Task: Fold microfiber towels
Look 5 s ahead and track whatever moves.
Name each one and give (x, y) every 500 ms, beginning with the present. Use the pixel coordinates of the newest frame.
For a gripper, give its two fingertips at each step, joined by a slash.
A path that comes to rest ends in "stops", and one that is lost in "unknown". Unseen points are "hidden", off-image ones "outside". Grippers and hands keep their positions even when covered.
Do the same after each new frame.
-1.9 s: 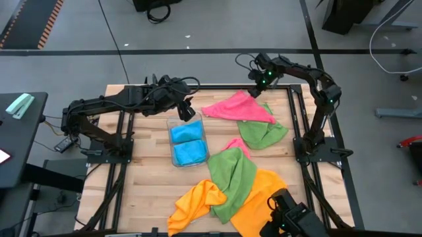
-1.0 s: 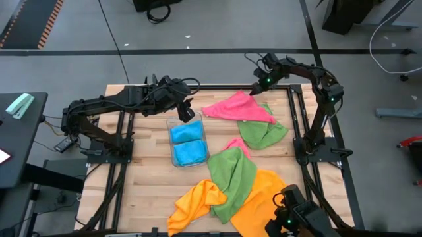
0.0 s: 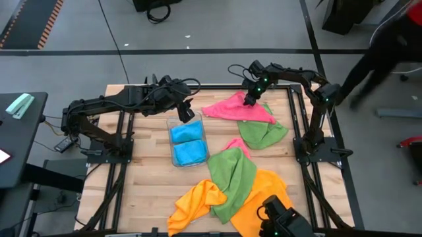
pink microfiber towel: (239, 109) (239, 109) (233, 114) (237, 123) (239, 128) (232, 123) (237, 118) (239, 119) (244, 119) stops
robot's left gripper: (188, 92)/(193, 99) (190, 94)/(195, 101) (201, 108)/(205, 115) (207, 116)/(209, 124) (207, 121)/(210, 129) (207, 119)/(210, 129) (212, 138)/(215, 150) (225, 140)/(226, 149) (237, 139)/(237, 148) (223, 144)/(225, 152) (234, 151)/(235, 158)
robot's right gripper: (244, 105)/(244, 105) (240, 103)/(240, 103) (239, 109)/(239, 109) (244, 112)/(244, 112) (240, 111)/(240, 111) (237, 102)/(237, 102) (238, 101)/(238, 101) (240, 97)/(240, 97) (247, 96)/(247, 96) (248, 100)/(248, 100) (248, 99)/(248, 99)

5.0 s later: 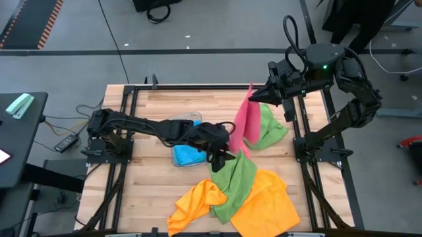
pink microfiber towel: (245, 121) (245, 120) (251, 118) (247, 125) (240, 127) (236, 131) (239, 169) (236, 164) (234, 156) (233, 152) (232, 150)
robot's left gripper: (234, 151)/(235, 158) (238, 143)/(240, 150) (238, 137)/(240, 140) (231, 132)/(231, 132) (225, 120)/(225, 120) (221, 127)/(221, 127) (218, 161)/(218, 161) (215, 144)/(215, 144) (211, 135)/(211, 136) (203, 136)/(203, 136) (210, 139)/(210, 139)
robot's right gripper: (248, 99)/(248, 99) (249, 98)/(249, 98) (253, 96)/(253, 96) (263, 112)/(263, 112) (264, 120)/(264, 120) (266, 131)/(266, 131) (269, 157)/(269, 157) (260, 142)/(260, 142) (251, 132)/(251, 132) (244, 124)/(244, 123) (248, 129)/(247, 124)

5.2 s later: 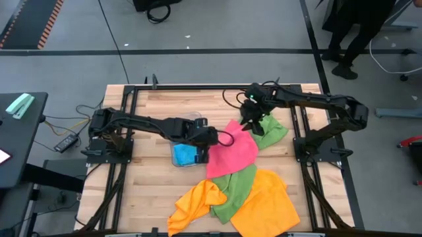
pink microfiber towel: (232, 150) (232, 151) (235, 144) (236, 140) (236, 141) (236, 134) (237, 137) (237, 141) (236, 142) (236, 140) (238, 138)
robot's left gripper: (211, 142)/(211, 143) (218, 136)/(218, 137) (227, 121)/(227, 121) (236, 128)/(236, 128) (238, 126)/(238, 127) (241, 117)/(241, 118) (240, 115)/(240, 118) (226, 111)/(228, 118) (229, 133)/(230, 139) (233, 134)/(233, 141) (239, 122)/(239, 130)
robot's right gripper: (242, 131)/(240, 126) (233, 140)/(232, 135) (238, 132)/(239, 126) (242, 126)/(243, 120) (244, 126)/(244, 120) (241, 129)/(241, 123) (240, 125)/(240, 125) (244, 132)/(244, 132) (243, 135)/(243, 135) (241, 116)/(241, 116) (241, 114)/(241, 114)

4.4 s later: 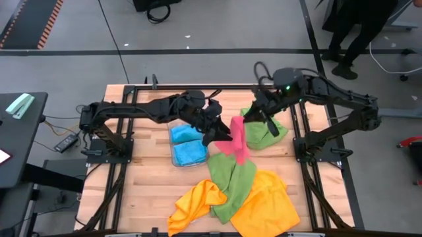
pink microfiber towel: (236, 140) (237, 138) (239, 137) (238, 137) (234, 139) (231, 141) (229, 140) (228, 136) (228, 132) (228, 131) (226, 124)
robot's left gripper: (232, 135)/(232, 141) (239, 122)/(239, 130) (237, 122)/(236, 131) (237, 126)/(237, 131) (236, 124)/(236, 124) (229, 127)/(230, 127) (228, 123)/(228, 123) (226, 115)/(227, 115) (227, 114)/(228, 114) (231, 111)/(232, 111) (234, 107)/(234, 107)
robot's right gripper: (240, 121)/(240, 121) (241, 114)/(241, 113) (246, 119)/(245, 119) (243, 120)/(243, 120) (244, 123)/(244, 123) (248, 121)/(248, 114) (243, 125)/(244, 117) (233, 133)/(233, 124) (224, 131)/(224, 122) (229, 124)/(229, 115) (231, 115)/(233, 106)

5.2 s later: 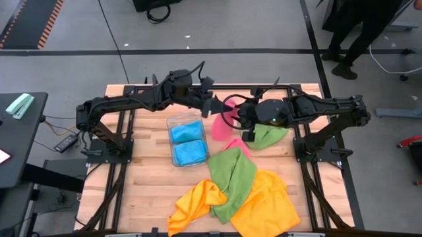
pink microfiber towel: (224, 122) (223, 135) (220, 147) stops
robot's left gripper: (233, 110)/(233, 111) (225, 126)/(225, 126) (214, 139)/(214, 139) (215, 140)/(215, 140) (219, 136)/(219, 137) (215, 139)/(214, 139) (214, 139)/(214, 140) stops
robot's right gripper: (231, 116)/(233, 107) (232, 118)/(233, 109) (223, 137)/(222, 128) (217, 137)/(218, 128) (216, 132)/(218, 123) (218, 130)/(220, 121) (216, 137)/(218, 130) (222, 143)/(222, 135) (226, 143)/(226, 138) (229, 145)/(229, 141) (233, 142)/(233, 142)

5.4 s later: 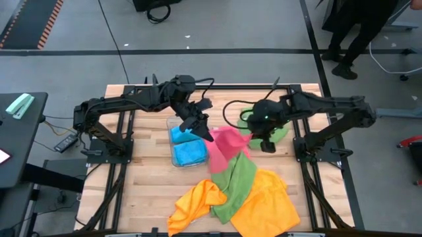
pink microfiber towel: (226, 145) (236, 157) (240, 184) (236, 173) (237, 167) (237, 167) (237, 170) (237, 173) stops
robot's left gripper: (213, 142)/(213, 142) (212, 159)/(212, 159) (211, 176)/(211, 176) (215, 151)/(215, 151) (214, 152)/(214, 152) (212, 156)/(212, 156) (211, 168)/(211, 168) (211, 174)/(211, 175) (210, 176)/(210, 177) (210, 179)/(210, 180) (211, 184)/(211, 185)
robot's right gripper: (250, 139)/(250, 138) (268, 157)/(268, 157) (277, 169)/(277, 169) (268, 142)/(268, 142) (267, 139)/(267, 139) (266, 146)/(266, 146) (269, 156)/(269, 156) (270, 164)/(270, 164) (269, 169)/(269, 169) (272, 172)/(271, 171) (272, 177)/(270, 171)

